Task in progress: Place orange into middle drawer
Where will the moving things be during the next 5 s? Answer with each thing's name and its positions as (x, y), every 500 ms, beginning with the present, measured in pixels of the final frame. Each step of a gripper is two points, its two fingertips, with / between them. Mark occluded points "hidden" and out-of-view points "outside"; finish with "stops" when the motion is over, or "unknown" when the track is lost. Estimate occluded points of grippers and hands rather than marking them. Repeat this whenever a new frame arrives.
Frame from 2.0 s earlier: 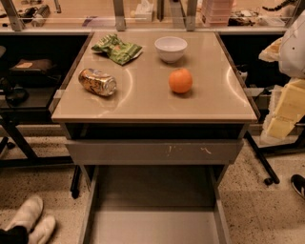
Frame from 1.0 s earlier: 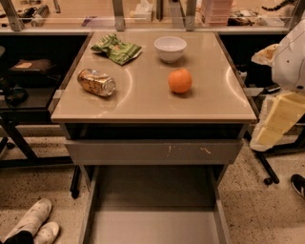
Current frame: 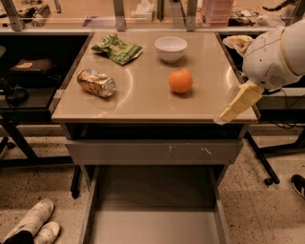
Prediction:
robot gripper with yellow fingers: (217, 121)/(224, 41) (204, 121)/(218, 47) (193, 117)/(211, 52) (183, 112)/(205, 57) (173, 107)/(198, 61) (174, 102)/(200, 60) (173, 98)/(199, 61) (174, 92)/(189, 68) (174, 89)/(185, 70) (175, 91)/(186, 71) (175, 95)/(188, 72)

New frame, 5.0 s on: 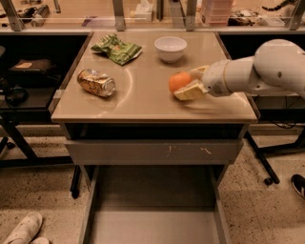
orange: (181, 84) (189, 98) (190, 122) (201, 160) (212, 180) (211, 188) (203, 191) (194, 199) (176, 197) (166, 193) (162, 196)
robot gripper with yellow fingers: (175, 95)/(188, 72) (184, 111)/(196, 84) (184, 136)/(197, 106) (196, 178)/(206, 143) (208, 198)/(216, 163) (207, 205)/(214, 172) (201, 207)/(206, 174) (191, 214)/(196, 184) (174, 210)/(178, 183) (164, 205)/(169, 180) (160, 208)/(165, 183)

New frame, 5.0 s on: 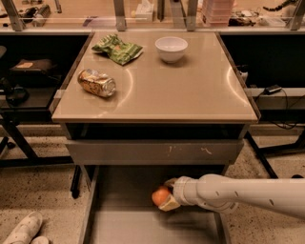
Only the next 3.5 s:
orange: (162, 196) (162, 196) (162, 197) (162, 197) (163, 197) (163, 196) (163, 192) (164, 189)
robot gripper with yellow fingers: (160, 208)/(165, 183) (160, 208)/(165, 184) (160, 208)/(165, 185) (160, 209)/(165, 185) (161, 209)/(165, 186) (162, 208)/(166, 185) (162, 203)/(166, 181) (163, 201)/(167, 178)

